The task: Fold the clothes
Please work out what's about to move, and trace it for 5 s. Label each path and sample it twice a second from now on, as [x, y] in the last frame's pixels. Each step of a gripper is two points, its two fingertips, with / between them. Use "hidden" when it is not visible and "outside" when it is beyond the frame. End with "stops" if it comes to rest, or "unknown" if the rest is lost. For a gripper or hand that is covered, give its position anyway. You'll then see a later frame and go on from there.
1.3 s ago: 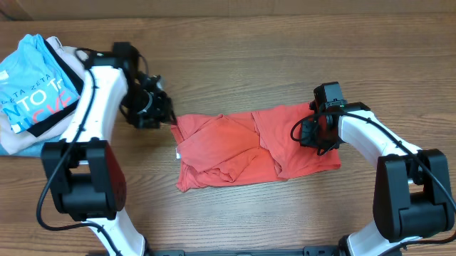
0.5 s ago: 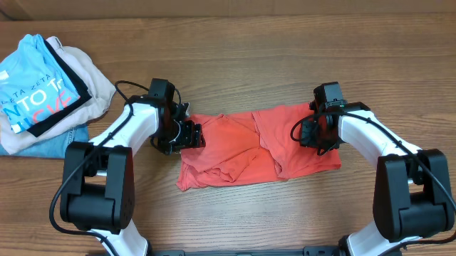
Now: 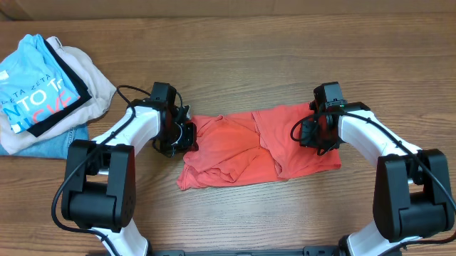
red t-shirt: [257, 146] [237, 141] [216, 135] [195, 130] [197, 130] [199, 131] [202, 131] stops
robot's left gripper: [195, 149]/[196, 149] [154, 135]/[154, 135] [115, 107]/[115, 107] [185, 111]/[186, 111] [204, 116]/[204, 116] [194, 108]/[194, 108] [203, 106]/[203, 106] [210, 112]/[211, 112] [214, 111]/[232, 111] [178, 114]/[195, 112] [169, 130]/[184, 127]
robot's right gripper: [302, 143]/[315, 144] [308, 131]/[323, 133] [309, 132]/[324, 134] [309, 134]/[325, 136] [309, 136]/[325, 138] [309, 136]/[325, 138] [309, 136]/[325, 138] [309, 136]/[325, 138] [309, 136]/[325, 138] [297, 133]/[312, 134] [246, 112]/[259, 108]

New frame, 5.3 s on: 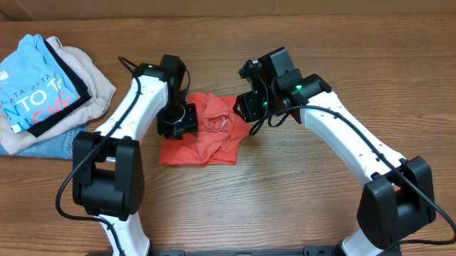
robot's left gripper: [184, 138]/[198, 135] [213, 146]/[227, 145] [229, 151]/[244, 153] [203, 103]/[220, 104] [195, 108]/[210, 107] [224, 102]/[228, 101] [219, 91]/[234, 89] [215, 105]/[216, 105] [243, 105]/[249, 105] [205, 72]/[213, 71] [184, 81]/[193, 79]
robot's right gripper: [235, 111]/[248, 105] [256, 112]/[271, 108] [269, 108]/[285, 107] [269, 108]/[285, 107] [269, 108]/[286, 107] [270, 109]/[286, 108] [265, 112]/[281, 111] [258, 116]/[273, 113] [260, 119]/[275, 116] [252, 129]/[266, 126] [222, 153]/[235, 149]

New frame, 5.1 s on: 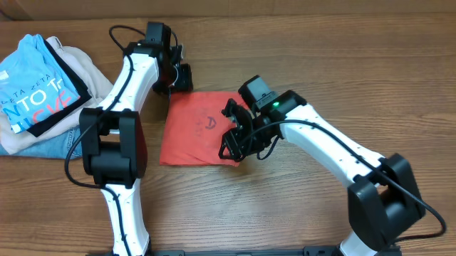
red t-shirt: [204, 128] [202, 139] [207, 139] [211, 138] [211, 140] [212, 142] [214, 144] [194, 130] [141, 109] [87, 88] [44, 73]
robot's left gripper: [183, 90]/[192, 88] [170, 123]/[174, 123] [177, 140]/[178, 140] [170, 118]/[192, 114] [178, 93]/[201, 90] [203, 110]/[220, 106] [214, 119]/[215, 119] [181, 90]/[182, 90] [95, 56]/[97, 56] [27, 47]/[29, 46] [7, 56]/[9, 56]
robot's right gripper: [220, 158]/[232, 154] [222, 162]/[235, 162] [241, 133]/[254, 134] [244, 130]/[257, 130] [244, 130]/[257, 130] [244, 130]/[257, 130] [244, 130]/[257, 130] [282, 86]/[298, 87] [299, 88]/[316, 90] [299, 90]/[316, 92] [300, 93]/[317, 94]

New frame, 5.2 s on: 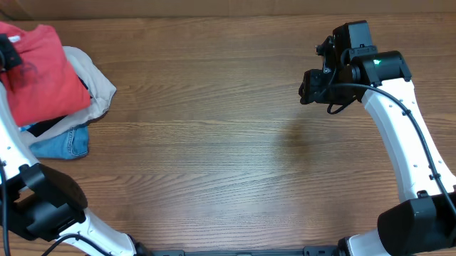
robot's left gripper: outside [0, 63]/[2, 62] outside outside [47, 80]/[50, 77] [130, 57]/[147, 53] [177, 73]/[211, 80] [168, 101]/[204, 104] [134, 105]/[178, 114] [88, 154]/[140, 156] [86, 166]/[137, 168]
robot's right gripper: [299, 93]/[317, 94] [300, 93]/[317, 95] [300, 93]/[317, 95] [300, 94]/[317, 95] [299, 95]/[318, 97] [291, 92]/[325, 95] [290, 86]/[324, 89] [297, 109]/[333, 115] [316, 120]/[355, 124] [323, 154]/[361, 157] [323, 155]/[361, 158]

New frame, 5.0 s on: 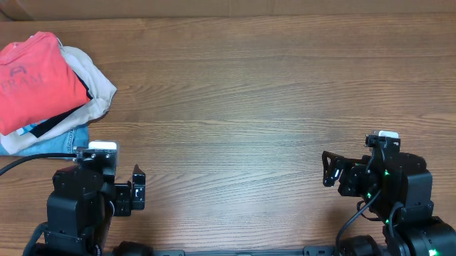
robot's left gripper: [86, 166]/[137, 168] [86, 166]/[137, 168] [87, 167]/[137, 168] [87, 167]/[137, 168] [87, 167]/[137, 168] [87, 167]/[137, 168] [86, 167]/[137, 169] [73, 196]/[125, 193] [87, 167]/[133, 160] [109, 143]/[152, 143] [125, 148]/[165, 153]
robot's right gripper: [323, 155]/[361, 158] [327, 157]/[366, 160] [334, 150]/[374, 149] [330, 142]/[369, 140] [324, 145]/[361, 142] stops

